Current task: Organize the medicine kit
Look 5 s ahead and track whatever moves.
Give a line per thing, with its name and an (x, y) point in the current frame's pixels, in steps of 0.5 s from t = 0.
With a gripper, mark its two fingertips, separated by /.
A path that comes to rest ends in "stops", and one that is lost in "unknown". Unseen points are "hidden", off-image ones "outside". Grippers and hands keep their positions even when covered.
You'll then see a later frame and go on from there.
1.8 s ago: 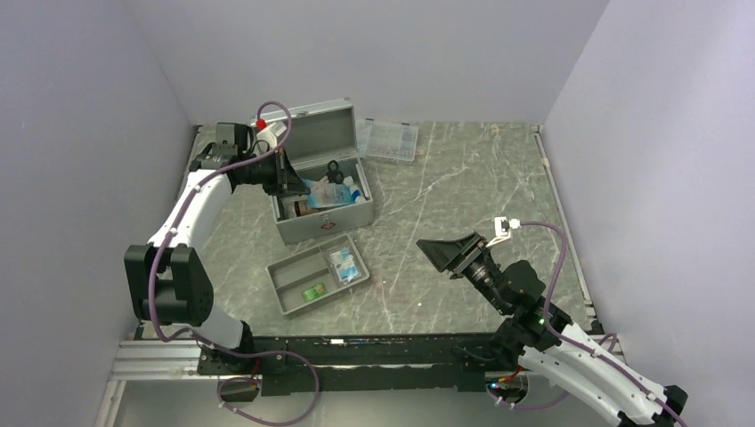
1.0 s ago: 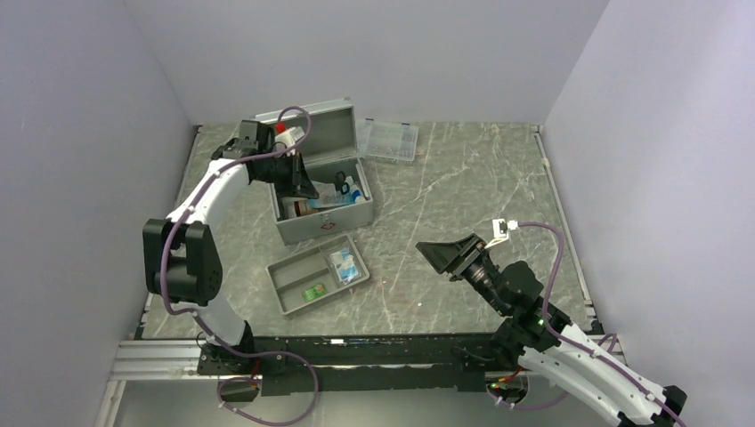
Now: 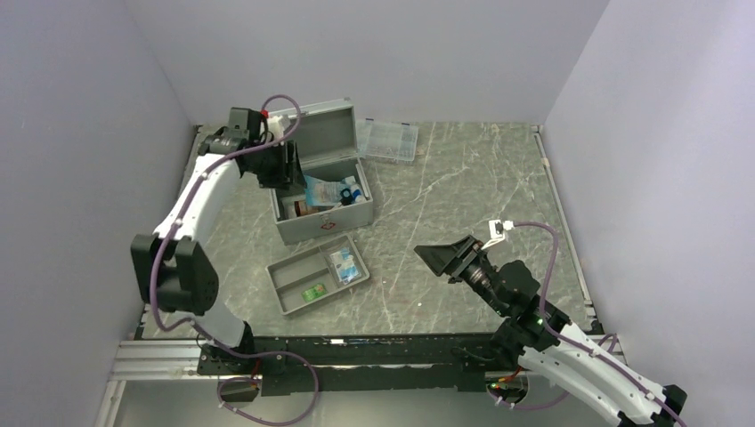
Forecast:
grey divided tray: (319, 275) (319, 275) (319, 275) (319, 275) (319, 275) (319, 275) (318, 275) (316, 276) (314, 277) (314, 265) (319, 250)
robot's left gripper: (289, 187)/(307, 185) (263, 179)/(296, 180) (242, 204)/(278, 204) (236, 229)/(273, 229) (226, 235)/(264, 234) stops
robot's right gripper: (416, 246)/(426, 249) (395, 240)/(413, 238) (373, 228)/(394, 223) (346, 221)/(364, 216) (326, 260)/(337, 255) (324, 273)/(333, 269) (326, 277)/(331, 275) (323, 273)/(326, 271) (327, 275)/(327, 275) (330, 264)/(330, 264) (342, 249)/(342, 249)

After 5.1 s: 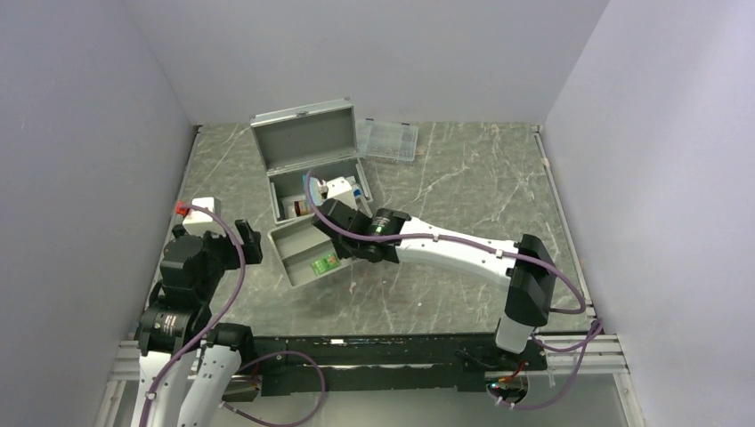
grey metal first-aid case: (315, 173) (315, 173) (315, 173) (315, 173) (315, 173) (315, 173) (317, 175) (327, 182) (347, 194) (365, 204) (367, 205)
grey divided tray: (321, 245) (318, 203) (317, 183) (316, 184) (317, 182) (318, 186) (321, 194) (331, 202) (350, 215) (367, 224) (368, 225)
robot's left gripper: (218, 235)/(257, 232) (213, 238)/(252, 233) (213, 238)/(253, 233) (213, 238)/(253, 233) (213, 238)/(253, 233) (214, 238)/(253, 233) (214, 238)/(253, 233) (217, 237)/(256, 233) (238, 236)/(275, 237) (257, 238)/(291, 244) (266, 240)/(298, 246)
robot's right gripper: (343, 241)/(343, 241) (344, 195)/(344, 195) (334, 183)/(334, 183) (332, 187)/(332, 187) (332, 185)/(332, 185) (333, 189)/(333, 189) (334, 195)/(334, 195) (345, 203)/(345, 203) (367, 218)/(367, 218) (379, 230)/(379, 230) (378, 237)/(390, 237)

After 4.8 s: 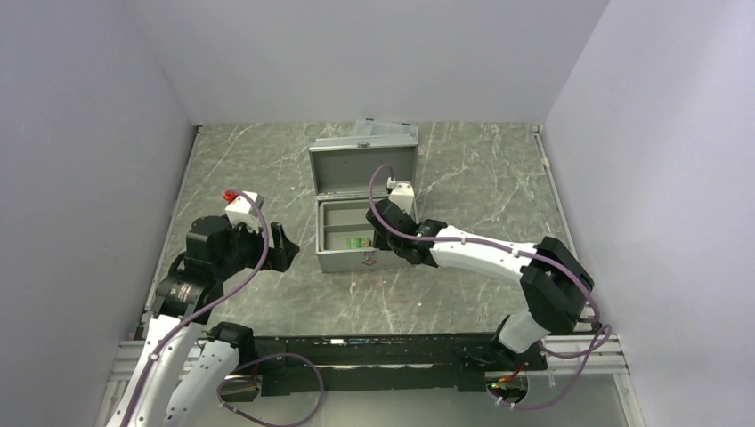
grey metal first-aid case: (367, 205) (367, 205) (368, 205) (368, 205) (368, 205) (368, 205) (368, 205) (369, 209) (369, 215) (370, 222) (370, 227)
robot's left gripper: (266, 240)/(298, 246) (268, 238)/(300, 243) (266, 227)/(299, 232) (282, 216)/(311, 219) (309, 204)/(333, 203) (324, 197)/(343, 192) (324, 188)/(342, 183) (324, 190)/(342, 184) (320, 195)/(339, 191) (318, 205)/(336, 201) (315, 218)/(334, 215)
robot's right gripper: (377, 235)/(385, 235) (382, 234)/(397, 233) (392, 198)/(415, 198) (415, 147)/(442, 149) (415, 125)/(438, 130) (401, 119)/(421, 124) (391, 132)/(408, 136) (391, 138)/(406, 142) (394, 148)/(409, 152) (394, 162)/(409, 166) (396, 171)/(412, 174)

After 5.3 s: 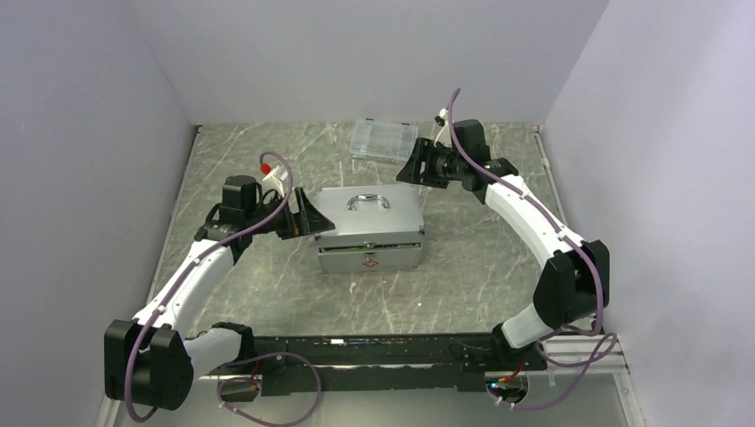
robot's left gripper: (315, 229)/(334, 225) (314, 230)/(333, 226) (298, 224)/(322, 226) (293, 214)/(319, 217) (304, 179)/(329, 179) (330, 164)/(352, 161) (339, 188)/(360, 186) (333, 200)/(355, 199) (324, 206)/(347, 207) (306, 191)/(333, 195) (312, 211)/(335, 217)
robot's right gripper: (398, 177)/(415, 180) (406, 185)/(423, 187) (411, 213)/(428, 213) (396, 254)/(403, 250) (405, 276)/(405, 276) (410, 269)/(410, 269) (411, 261)/(411, 261) (408, 251)/(408, 251) (405, 240)/(405, 240) (406, 231)/(419, 231) (392, 254)/(417, 248)

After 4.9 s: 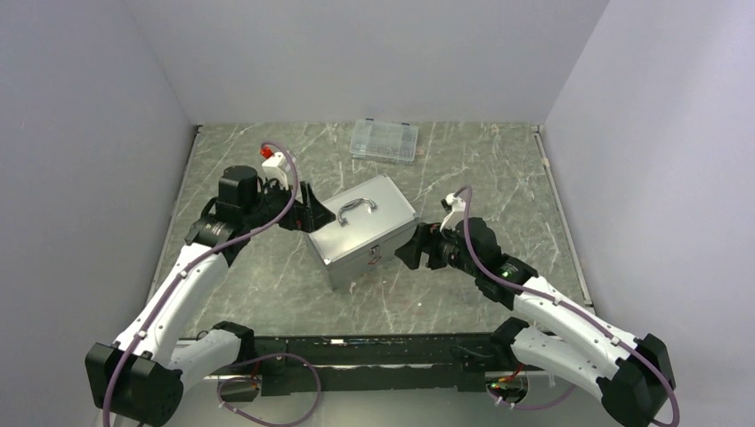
robot's left gripper: (310, 210)/(334, 216) (317, 218)/(338, 226) (322, 225)/(341, 232) stops
robot's right gripper: (396, 251)/(420, 247) (381, 263)/(401, 255) (376, 265)/(391, 250) (371, 265)/(386, 249) (367, 270)/(380, 254) stops

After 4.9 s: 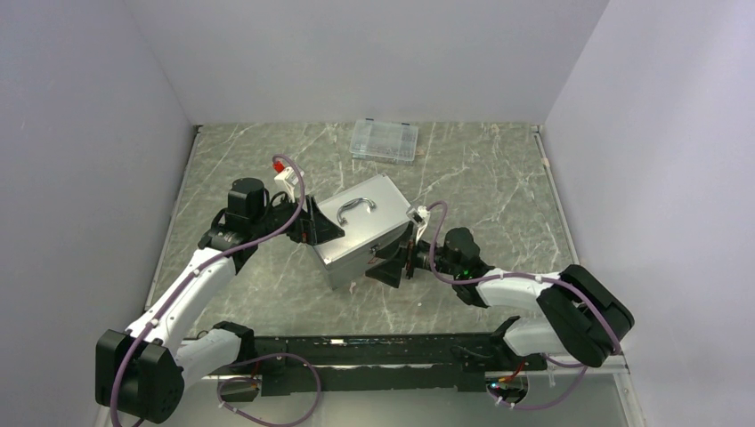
robot's right gripper: (365, 272)/(374, 254) (362, 267)/(373, 250) (362, 261)/(375, 244) (367, 256)/(381, 237) (367, 263)/(382, 246) (363, 265)/(378, 249) (360, 265)/(374, 249) (357, 260)/(371, 244) (359, 258)/(373, 240) (368, 264)/(377, 254) (374, 257)/(375, 257)

